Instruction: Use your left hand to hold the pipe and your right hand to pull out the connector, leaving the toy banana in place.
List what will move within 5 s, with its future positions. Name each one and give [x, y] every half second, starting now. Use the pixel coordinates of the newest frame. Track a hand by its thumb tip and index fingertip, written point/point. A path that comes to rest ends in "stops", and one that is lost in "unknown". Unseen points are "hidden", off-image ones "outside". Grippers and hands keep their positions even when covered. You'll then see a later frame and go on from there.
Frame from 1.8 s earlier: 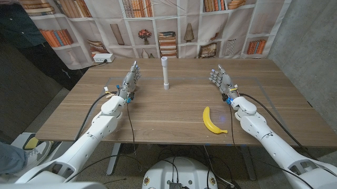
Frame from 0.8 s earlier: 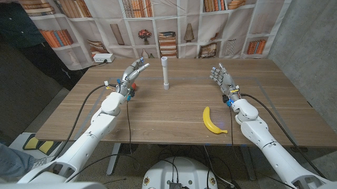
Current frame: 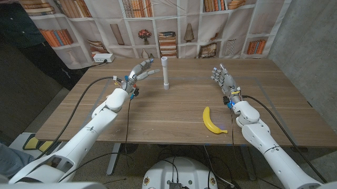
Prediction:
white pipe connector: [164, 61] [164, 61] [164, 61] [164, 61] [164, 61] [165, 62] [165, 62] [168, 62] [172, 62] [174, 60] [175, 60]
left robot hand: [160, 70]/[153, 60] [165, 74]/[158, 62] [167, 75]/[162, 65] [170, 76]/[167, 67] [172, 77]/[171, 70] [174, 76]/[176, 72] [173, 74]/[176, 76] [174, 73]/[174, 77] [176, 73]/[173, 76] [177, 71]/[174, 75] [177, 70]/[175, 74]
right robot hand: [221, 64]/[214, 68] [221, 65]/[214, 69] [222, 66]/[216, 70] [224, 67]/[217, 72] [225, 68]/[219, 72] [225, 68]/[219, 72] [225, 69]/[219, 73] [226, 69]/[220, 73] [227, 68]/[220, 72] [222, 68]/[218, 68] [211, 68]/[212, 61]

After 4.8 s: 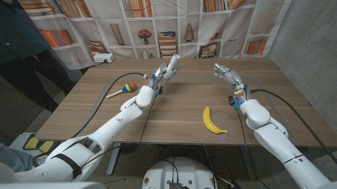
white pipe connector: [175, 59] [175, 61] [176, 63] [177, 65] [180, 66] stops
right robot hand: [215, 69]/[215, 64] [204, 67]/[207, 57] [194, 65]/[199, 51] [185, 67]/[188, 52] [183, 67]/[182, 53] [182, 68]/[179, 55] [181, 69]/[176, 57] [180, 70]/[174, 60] [180, 69]/[174, 62] [180, 70]/[174, 64] [181, 70]/[175, 66]

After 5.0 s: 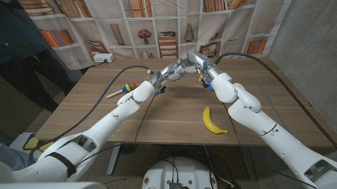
right robot hand: [181, 70]/[175, 66] [183, 70]/[177, 66] [186, 69]/[182, 65] [189, 68]/[186, 63] [191, 67]/[189, 60] [191, 65]/[191, 54] [186, 70]/[184, 57] [182, 72]/[178, 58] [181, 72]/[175, 60] [181, 71]/[174, 63] [181, 71]/[175, 67]

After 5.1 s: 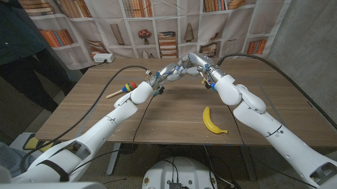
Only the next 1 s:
white pipe connector: [181, 67] [184, 68] [192, 67]
right robot hand: [182, 71]/[176, 68] [185, 71]/[179, 67] [191, 70]/[187, 65]

